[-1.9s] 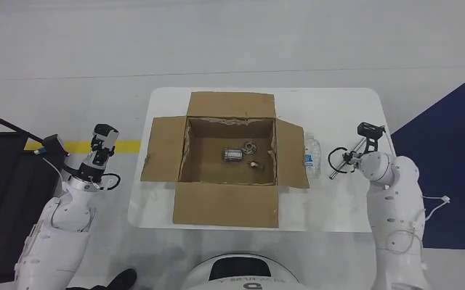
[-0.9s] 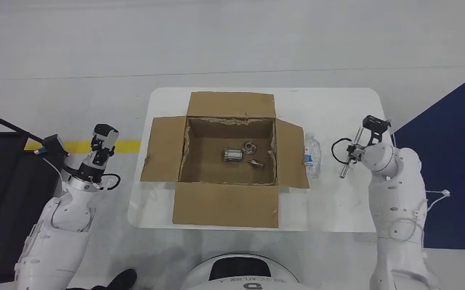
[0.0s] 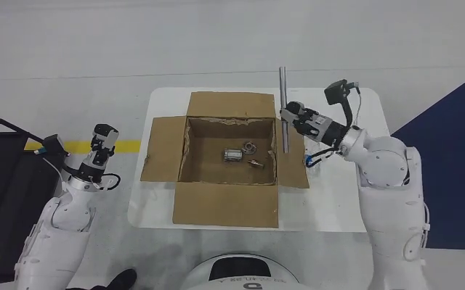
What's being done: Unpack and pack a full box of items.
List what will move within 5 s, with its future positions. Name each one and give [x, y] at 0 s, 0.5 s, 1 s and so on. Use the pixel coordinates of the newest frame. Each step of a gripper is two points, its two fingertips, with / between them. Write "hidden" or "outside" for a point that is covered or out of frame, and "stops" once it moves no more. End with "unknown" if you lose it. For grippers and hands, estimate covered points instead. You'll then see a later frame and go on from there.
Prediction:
metal rod: [284, 110] [235, 147] [233, 155] [241, 156] [246, 157] stops
clear plastic bottle: [312, 156] [312, 156] [312, 156] [312, 156] [312, 155] [314, 151] [315, 147] [335, 120] [294, 125] hidden hidden
short metal cylinder: [232, 154] [232, 154] [232, 154] [229, 149] [226, 145] stops
robot's right gripper: [280, 111]/[281, 110] [233, 150]/[233, 149] [231, 157]/[232, 156] [229, 163]/[247, 133] [311, 123]/[349, 117] [298, 146]/[335, 140] [297, 151]/[322, 147] [324, 116]/[342, 121] [284, 127]/[303, 116] [248, 158]/[264, 141] [232, 161]/[263, 131]

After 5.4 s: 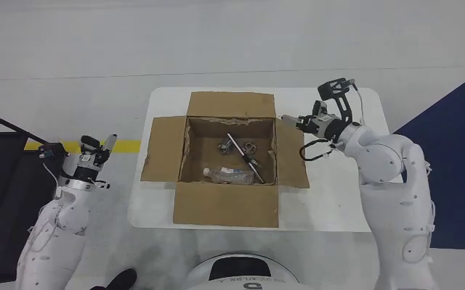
cardboard box: [227, 154] [227, 154] [227, 154] [227, 154] [226, 154] [220, 153] [219, 153] [216, 152] stops
metal rod: [246, 158] [246, 158] [246, 158] [246, 158] [244, 158] [238, 157] [237, 156] [233, 155] stops
clear plastic bottle: [229, 175] [229, 176] [229, 176] [229, 176] [228, 176] [222, 175] [222, 175] [218, 174] stops
short metal cylinder: [226, 145] [226, 145] [226, 145] [226, 145] [224, 145] [218, 145] [217, 145] [213, 145] stops
clear tape strip: hidden hidden hidden [163, 164] [162, 164] [157, 164] [156, 164] [152, 166] stops
robot's left gripper: [90, 137]/[115, 135] [135, 144]/[166, 159] [150, 128]/[179, 154] [163, 128]/[192, 153] [164, 129]/[193, 152] [163, 129]/[192, 152] [154, 126]/[183, 148] [154, 126]/[184, 148] [154, 126]/[184, 148] [133, 124]/[167, 141] [93, 107]/[135, 119]
robot's right gripper: [279, 120]/[313, 107] [299, 114]/[331, 111] [307, 116]/[337, 119] [306, 129]/[314, 141] [294, 135]/[304, 150] [298, 121]/[297, 141] [302, 106]/[297, 124] [298, 110]/[295, 132] [293, 111]/[272, 134] [242, 129]/[246, 145] [238, 125]/[246, 141]

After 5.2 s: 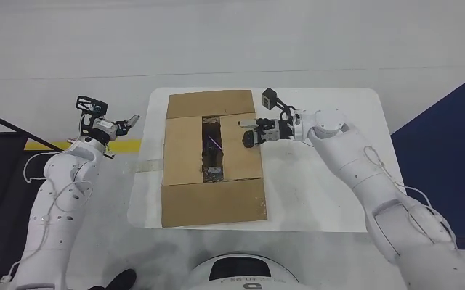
robot's left gripper: [98, 103]/[140, 117] [113, 96]/[151, 113] [148, 90]/[177, 110] [151, 83]/[177, 111] [154, 106]/[175, 140] [152, 112]/[175, 147] [153, 112]/[175, 147] [153, 112]/[175, 147] [153, 112]/[175, 147] [106, 98]/[141, 130] [118, 121]/[148, 150]
robot's right gripper: [240, 123]/[245, 141] [240, 123]/[245, 141] [240, 123]/[245, 141] [261, 125]/[252, 137] [280, 123]/[264, 133] [274, 121]/[261, 132] [277, 179]/[282, 193] [258, 183]/[262, 197] [276, 152]/[260, 181] [259, 147]/[246, 159] [238, 130]/[239, 144]

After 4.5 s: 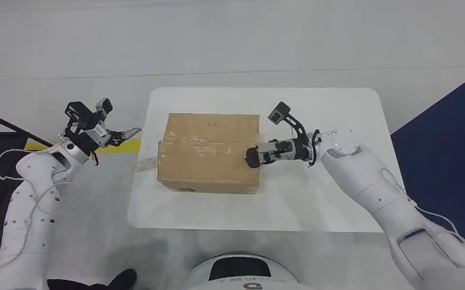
cardboard box: [209, 153] [209, 153] [209, 153] [221, 152] [245, 155] [255, 157] stops
clear tape strip: [149, 165] [149, 165] [149, 165] [157, 156] [178, 152] [187, 152] [187, 153] [187, 153] [188, 153] [189, 152] [194, 141]
robot's left gripper: [106, 98]/[141, 130] [118, 121]/[148, 150] [143, 115]/[167, 146] [166, 109]/[186, 142] [193, 109]/[210, 144] [183, 102]/[203, 136] [145, 112]/[171, 144] [159, 122]/[182, 156] [180, 122]/[202, 156] [189, 122]/[209, 155] [181, 102]/[206, 135]
robot's right gripper: [259, 147]/[246, 159] [238, 130]/[239, 144] [252, 126]/[248, 139] [287, 122]/[271, 132] [345, 123]/[312, 128] [336, 131]/[295, 139] [307, 133]/[289, 148] [303, 136]/[291, 151] stops

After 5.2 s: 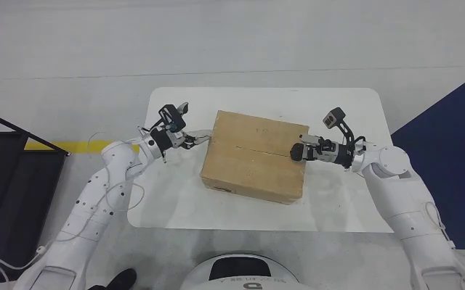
clear tape strip: [196, 136] [200, 136] [204, 137] [201, 140] [194, 144] [198, 139] [215, 139] [248, 155] [254, 155] stops
robot's left gripper: [186, 102]/[210, 139] [196, 98]/[220, 140] [195, 93]/[219, 134] [172, 108]/[198, 147] [174, 128]/[195, 165] [192, 117]/[213, 150] [169, 93]/[207, 121] [198, 81]/[230, 117] [146, 80]/[191, 111] [176, 98]/[207, 131] [194, 96]/[221, 131]

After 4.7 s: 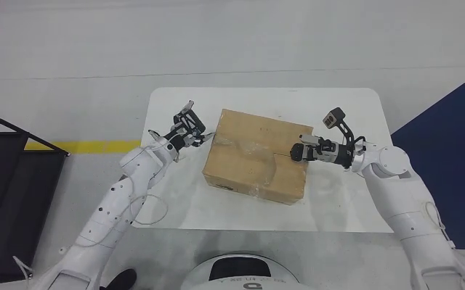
clear tape strip: [254, 155] [256, 155] [256, 155] [256, 155] [254, 154] [257, 150] [261, 146] stops
robot's left gripper: [188, 100]/[215, 134] [199, 98]/[224, 134] [208, 102]/[230, 139] stops
robot's right gripper: [303, 136]/[291, 151] [303, 136]/[291, 151] [311, 129]/[295, 143] [308, 131]/[297, 136] [268, 144]/[276, 137] [248, 161]/[283, 133] [283, 148]/[326, 132] [305, 141]/[341, 135] [330, 122]/[346, 129] [330, 132]/[340, 142] [323, 153]/[326, 160]

